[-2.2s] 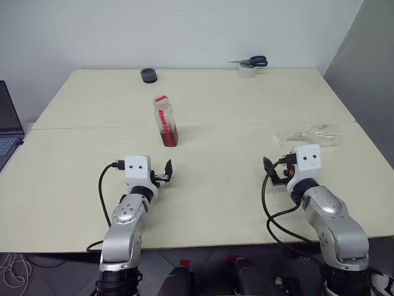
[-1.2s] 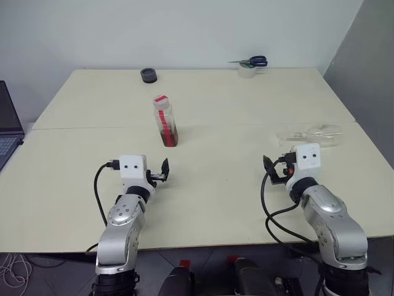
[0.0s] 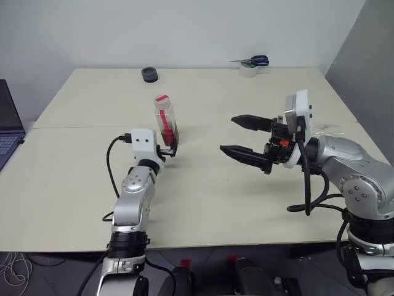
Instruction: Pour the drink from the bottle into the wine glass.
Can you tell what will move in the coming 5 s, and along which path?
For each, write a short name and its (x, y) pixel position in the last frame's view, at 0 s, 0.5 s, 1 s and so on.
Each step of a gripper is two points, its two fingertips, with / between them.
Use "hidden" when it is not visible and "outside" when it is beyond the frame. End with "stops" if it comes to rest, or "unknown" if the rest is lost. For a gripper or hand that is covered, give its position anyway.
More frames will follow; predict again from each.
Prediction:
clear drink bottle with red stripe: (166, 122) (166, 122) (166, 122) (169, 122) (196, 130) (219, 137) (222, 137) (221, 138) (216, 139) stops
bottle cap with red stripe: (161, 101) (161, 101) (161, 101) (164, 101) (195, 108) (220, 113) (224, 115) (222, 114) (216, 110) (209, 107) (214, 110)
left gripper: (146, 134)/(175, 135) (151, 126)/(179, 127) (155, 121)/(182, 122) (160, 120)/(179, 120) (190, 127)/(207, 131) (214, 133)/(230, 141) (217, 135)/(234, 144) (219, 135)/(234, 146) (219, 135)/(230, 150) (220, 136)/(227, 154) (218, 135)/(227, 150)
right gripper: (220, 147)/(231, 119) (217, 145)/(230, 117) (216, 144)/(230, 117) (215, 143)/(231, 117) (215, 126)/(235, 105) (211, 117)/(234, 99) (207, 122)/(228, 105) (209, 120)/(226, 102) (217, 116)/(228, 94) (225, 113)/(229, 86) (215, 115)/(230, 91)

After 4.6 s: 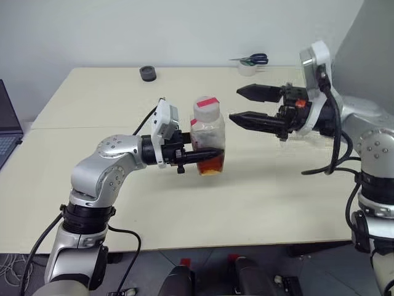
clear drink bottle with red stripe: (208, 139) (215, 139) (217, 140) (217, 139) (215, 141) (215, 140) (217, 135) stops
bottle cap with red stripe: (207, 105) (216, 111) (219, 114) (219, 113) (218, 113) (217, 109) (217, 104) stops
left gripper: (217, 134)/(224, 151) (218, 135)/(228, 149) (218, 136)/(229, 149) (218, 136)/(228, 148) (221, 138)/(228, 154) (223, 138)/(227, 156) (223, 131)/(232, 148) (223, 129)/(234, 144) stops
right gripper: (229, 116)/(236, 91) (211, 114)/(229, 90) (202, 119)/(224, 95) (205, 118)/(220, 101) (210, 119)/(214, 102) (220, 119)/(221, 93) (209, 113)/(223, 88) (208, 111)/(226, 87) (212, 112)/(230, 89) (215, 113)/(233, 90) (215, 115)/(232, 91)

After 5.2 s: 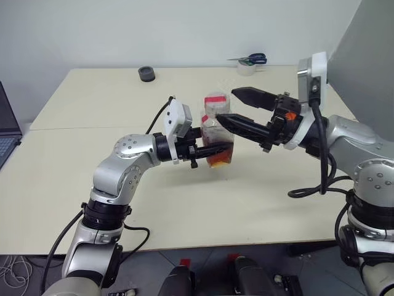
clear drink bottle with red stripe: (218, 133) (218, 133) (219, 132) (221, 133) (222, 135) (226, 135) (225, 135) (215, 127) (162, 114) (130, 125) (132, 129)
bottle cap with red stripe: (217, 101) (217, 101) (220, 95) (243, 85) (288, 144) (294, 172) (287, 172) (282, 172) stops
left gripper: (223, 129)/(233, 144) (223, 129)/(233, 144) (224, 129)/(234, 145) (228, 130)/(237, 146) (228, 132)/(236, 148) (233, 132)/(241, 148) (233, 132)/(240, 148) (215, 125)/(228, 137) (154, 113)/(173, 114) (119, 122)/(141, 121) (118, 126)/(148, 125)
right gripper: (215, 116)/(231, 91) (198, 110)/(213, 88) (205, 96)/(214, 83) (229, 88)/(239, 75) (277, 142)/(291, 137) (285, 170)/(301, 166) (281, 170)/(304, 164) (260, 151)/(283, 134) (236, 135)/(252, 110) (224, 127)/(238, 102) (223, 125)/(238, 102)

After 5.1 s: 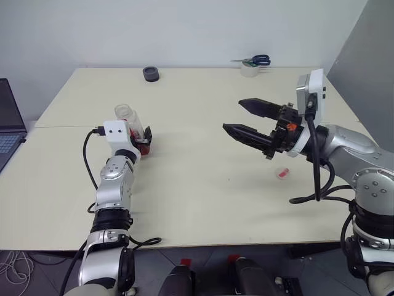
clear wine glass: hidden (311, 135) (311, 135) (311, 135) (311, 135) (304, 127) (279, 104) (267, 126) (261, 129) (229, 121) (219, 123)
left gripper: (118, 126)/(149, 126) (123, 145)/(156, 146) (167, 153)/(190, 166) (198, 146)/(215, 169) (202, 141)/(218, 165) (205, 141)/(219, 164) (204, 143)/(219, 167) (201, 148)/(216, 171) (189, 155)/(207, 175) (167, 164)/(189, 180) (149, 169)/(175, 180)
right gripper: (223, 125)/(238, 102) (225, 146)/(241, 123) (249, 150)/(270, 144) (280, 129)/(294, 139) (297, 124)/(300, 140) (293, 121)/(296, 131) (271, 115)/(279, 113) (259, 135)/(267, 133) (249, 138)/(257, 136) (219, 132)/(229, 129) (208, 139)/(221, 133)

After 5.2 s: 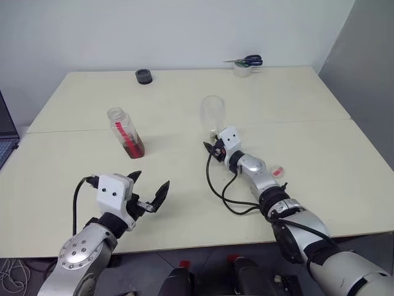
clear drink bottle with red stripe: (133, 130) (133, 130) (133, 130) (133, 130) (133, 130) (133, 130) (141, 123) (160, 106) (180, 89) (185, 86) (187, 83)
left gripper: (142, 171)/(169, 181) (130, 161)/(158, 170) (106, 155)/(141, 157) (106, 145)/(141, 145) (115, 137)/(148, 137) (124, 132)/(148, 132) (135, 122)/(152, 124) (156, 101)/(165, 109) (176, 80)/(179, 94) (183, 74)/(181, 91) (186, 69)/(182, 88)
right gripper: (203, 142)/(217, 134) (225, 153)/(241, 140) (237, 174)/(245, 145) (237, 176)/(243, 145) (236, 169)/(245, 139) (236, 164)/(247, 136) (238, 156)/(252, 129) (243, 141)/(260, 117) (247, 126)/(269, 105) (246, 123)/(269, 104) (244, 123)/(267, 104)

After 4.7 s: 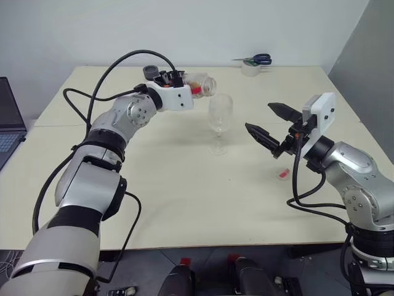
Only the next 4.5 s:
clear drink bottle with red stripe: (185, 84) (188, 82) (187, 80) (186, 78) (187, 77) (187, 75) (187, 73) (167, 87) (140, 106) (130, 121)
left gripper: (185, 72)/(181, 89) (187, 68)/(182, 86) (187, 65)/(180, 83) (186, 63)/(179, 81) (187, 62)/(179, 80) (187, 59)/(180, 76) (187, 59)/(182, 76) (164, 79)/(169, 90) (135, 106)/(151, 108) (125, 123)/(145, 121)
right gripper: (245, 123)/(268, 104) (244, 123)/(267, 104) (242, 123)/(265, 104) (241, 121)/(264, 103) (241, 121)/(263, 103) (239, 123)/(262, 104) (239, 123)/(262, 105) (237, 138)/(256, 116) (234, 156)/(249, 130) (233, 165)/(247, 136)

